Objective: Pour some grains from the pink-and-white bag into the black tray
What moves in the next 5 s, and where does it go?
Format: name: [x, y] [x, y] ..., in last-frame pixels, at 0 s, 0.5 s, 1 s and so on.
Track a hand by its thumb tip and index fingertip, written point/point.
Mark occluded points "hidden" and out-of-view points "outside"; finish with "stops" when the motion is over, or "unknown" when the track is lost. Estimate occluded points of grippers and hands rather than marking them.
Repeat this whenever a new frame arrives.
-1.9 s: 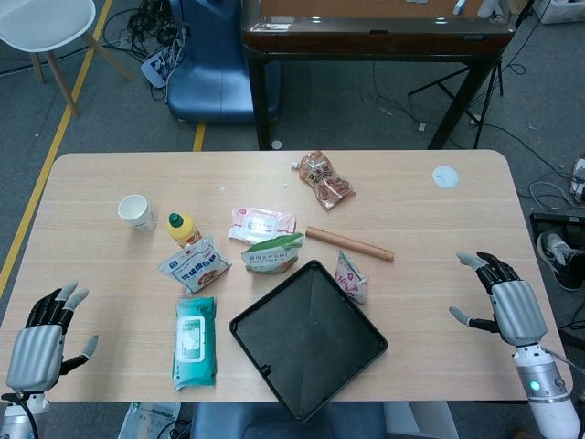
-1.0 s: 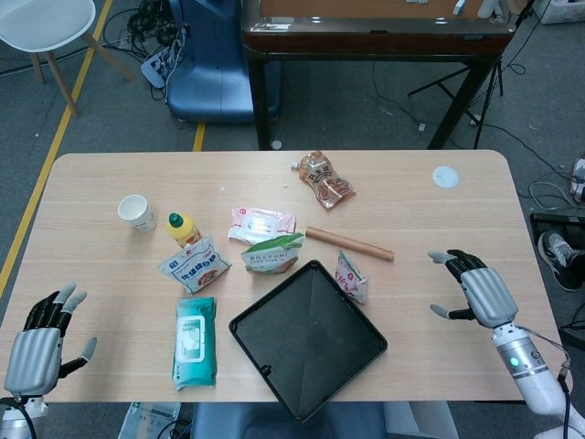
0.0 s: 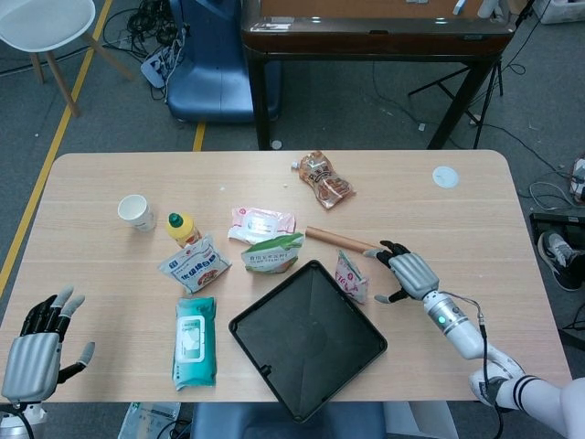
pink-and-white bag: [351, 278] [351, 278] [351, 278] [351, 278] [374, 282] [391, 311] [393, 328] stops
right robot hand: [376, 297]/[364, 253] [363, 301]/[355, 261] [357, 302]/[350, 259] [355, 299]/[351, 263] [376, 302]/[373, 268] [391, 330]/[389, 294] [393, 348]/[388, 309] [397, 348]/[387, 305] [393, 352]/[384, 310] [397, 350]/[385, 302] [397, 349]/[390, 309]

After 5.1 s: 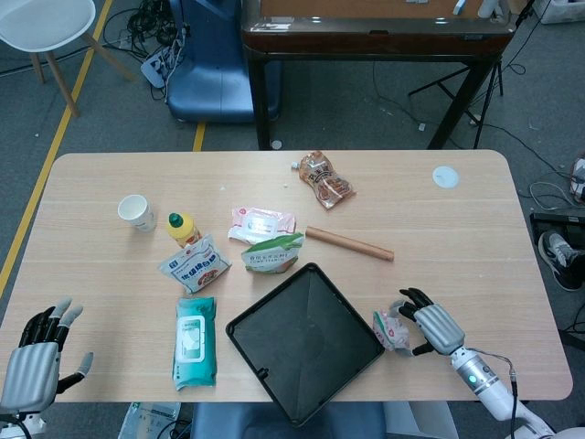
pink-and-white bag: [391, 331] [390, 327] [393, 308] [352, 289] [334, 287] [331, 281] [327, 293] [352, 293] [371, 288] [368, 295] [364, 300]
right robot hand: [397, 349]/[391, 311] [396, 344]/[389, 311] [404, 323]/[391, 289] [369, 293]/[353, 266] [345, 291]/[330, 271] [335, 292]/[317, 272] [346, 294]/[330, 274] [374, 301]/[371, 276] [392, 301]/[393, 279] [388, 308]/[388, 285] [386, 312]/[383, 288]

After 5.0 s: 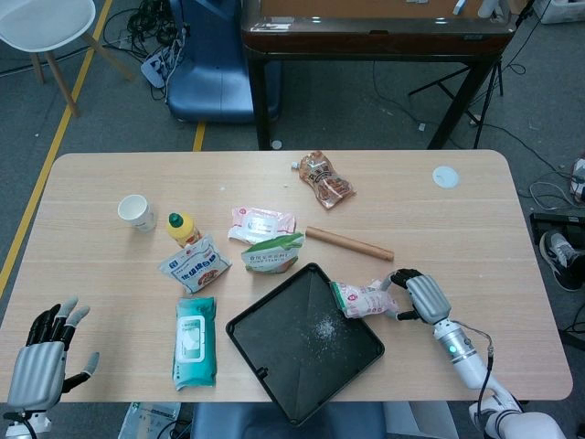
pink-and-white bag: [364, 300] [364, 299] [368, 302] [368, 303] [367, 303] [367, 301] [372, 296] [376, 296] [364, 305] stops
right robot hand: [386, 312]/[383, 288] [378, 317]/[372, 273] [373, 321]/[361, 269] [368, 323]/[355, 271] [363, 327]/[349, 276] [356, 321]/[344, 279] [362, 304]/[355, 289] [370, 306]/[360, 289] [364, 319]/[352, 294] [365, 321]/[353, 277] [380, 316]/[370, 271]

